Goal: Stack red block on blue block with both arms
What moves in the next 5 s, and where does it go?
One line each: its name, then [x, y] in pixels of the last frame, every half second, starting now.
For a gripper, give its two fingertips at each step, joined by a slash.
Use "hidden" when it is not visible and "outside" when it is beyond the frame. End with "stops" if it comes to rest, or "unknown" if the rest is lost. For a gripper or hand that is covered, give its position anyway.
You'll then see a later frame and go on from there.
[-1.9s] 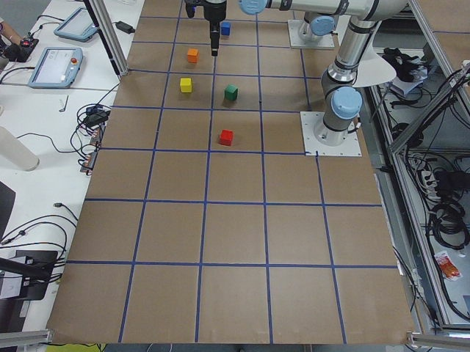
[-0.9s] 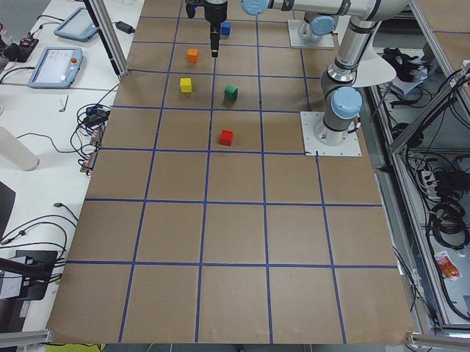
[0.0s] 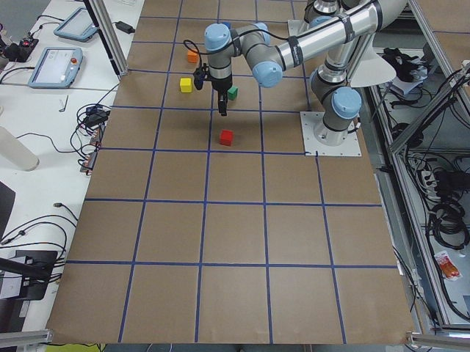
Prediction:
red block: [226, 137] [226, 137] [226, 137] [226, 137] [226, 137] [222, 124] [217, 111] [214, 97] [214, 79] [214, 64] [214, 66]
robot's left gripper: [224, 115]/[225, 98] [229, 133]/[230, 118] [226, 139]/[228, 124] [224, 143]/[227, 128] [224, 142]/[227, 133] [222, 139]/[224, 130] [218, 126]/[219, 118] [210, 98]/[210, 90] [211, 73]/[210, 66] [214, 70]/[214, 62] [215, 74]/[215, 67]

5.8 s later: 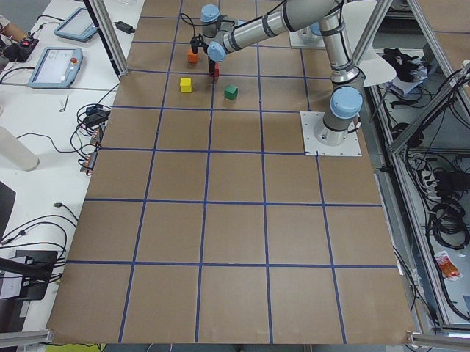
robot's left gripper: [214, 75]/[214, 63] [204, 74]/[205, 61] [202, 72]/[204, 58] [207, 58]/[208, 44] [212, 55]/[214, 41] [216, 55]/[218, 40] [214, 55]/[218, 41] [215, 56]/[218, 42] [215, 55]/[216, 41] stops
robot's right gripper: outside outside [223, 5]/outside [214, 31]/[215, 21] [213, 50]/[214, 39] [214, 61]/[214, 50] [215, 70]/[216, 59] [216, 72]/[217, 61] [217, 73]/[217, 62] [217, 73]/[218, 66] [215, 67]/[215, 60]

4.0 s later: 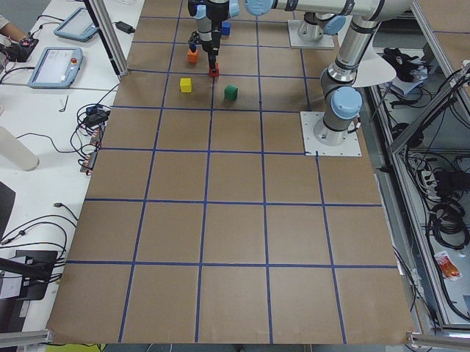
red block: [214, 70] [214, 70] hidden hidden hidden hidden hidden hidden [225, 20] stops
robot's right gripper: [217, 73]/[217, 62] [217, 73]/[218, 66] [215, 65]/[215, 59] [213, 34]/[213, 28] [217, 12]/[218, 7] [222, 12]/[223, 6] [225, 18]/[226, 12] [228, 20]/[229, 15] stops

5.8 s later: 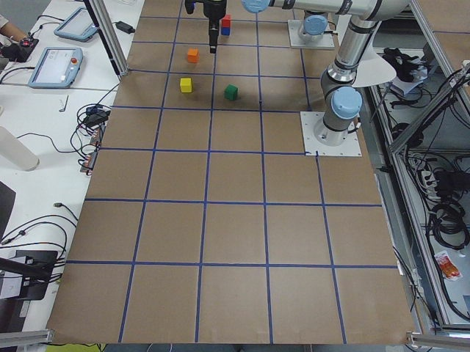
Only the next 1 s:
robot's right gripper: [227, 1]/outside outside outside

